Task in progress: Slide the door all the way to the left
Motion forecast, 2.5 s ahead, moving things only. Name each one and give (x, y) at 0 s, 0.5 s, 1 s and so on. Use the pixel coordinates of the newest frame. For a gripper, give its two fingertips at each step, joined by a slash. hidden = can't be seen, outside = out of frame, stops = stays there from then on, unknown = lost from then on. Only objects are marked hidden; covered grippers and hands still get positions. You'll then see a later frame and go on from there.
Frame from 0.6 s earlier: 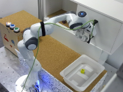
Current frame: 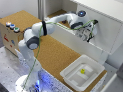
white sliding cabinet door: (96, 28) (96, 28) (96, 28) (95, 27) (92, 26) (90, 25)
robot gripper: (97, 22)/(94, 21) (97, 22)/(95, 21) (97, 22)/(95, 21) (96, 21)/(93, 20) (93, 20)/(91, 19) (91, 19)/(89, 18)

